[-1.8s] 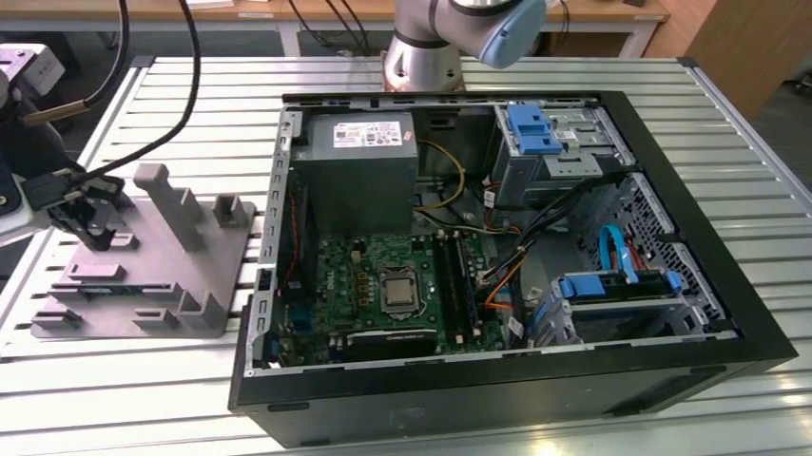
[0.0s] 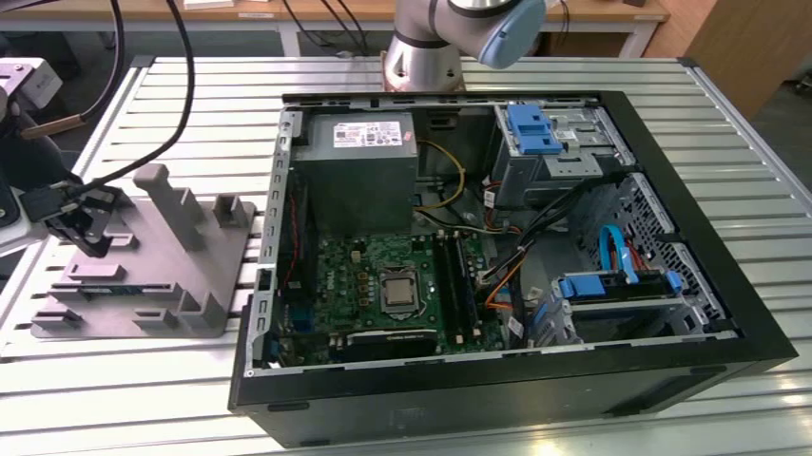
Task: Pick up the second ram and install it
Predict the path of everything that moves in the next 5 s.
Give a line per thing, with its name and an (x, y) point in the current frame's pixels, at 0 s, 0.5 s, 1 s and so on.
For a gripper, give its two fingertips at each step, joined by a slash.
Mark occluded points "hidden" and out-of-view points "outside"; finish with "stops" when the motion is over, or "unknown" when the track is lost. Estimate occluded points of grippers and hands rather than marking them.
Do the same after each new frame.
gripper: (108, 256)/(108, 256) (107, 258)/(107, 258) (106, 260)/(106, 260) (106, 262)/(106, 262) (105, 263)/(105, 263) (104, 265)/(104, 265) (104, 267)/(103, 267) (103, 265)/(102, 265) (105, 269)/(105, 269) (108, 273)/(108, 273) (108, 276)/(108, 276)

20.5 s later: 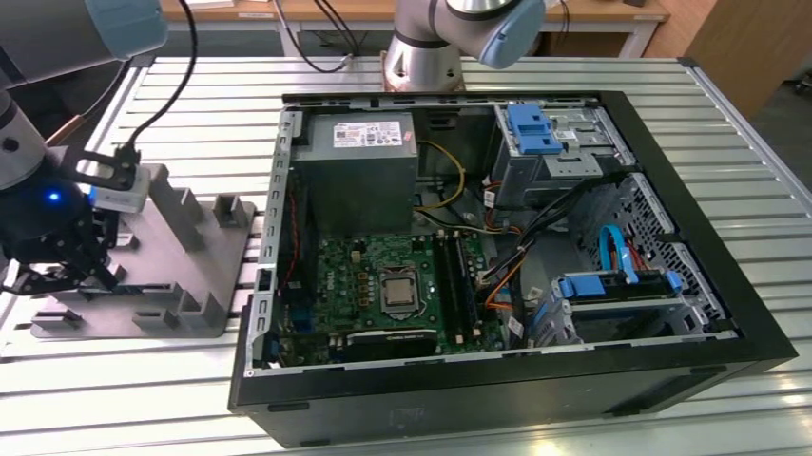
gripper: (113, 291)/(113, 291) (113, 291)/(113, 291) (114, 291)/(114, 291) (117, 283)/(117, 283) (118, 279)/(118, 279) (118, 279)/(118, 279) (119, 276)/(117, 283) (121, 272)/(115, 288) (120, 279)/(114, 295) (124, 283)/(118, 299) (127, 287)/(122, 302)

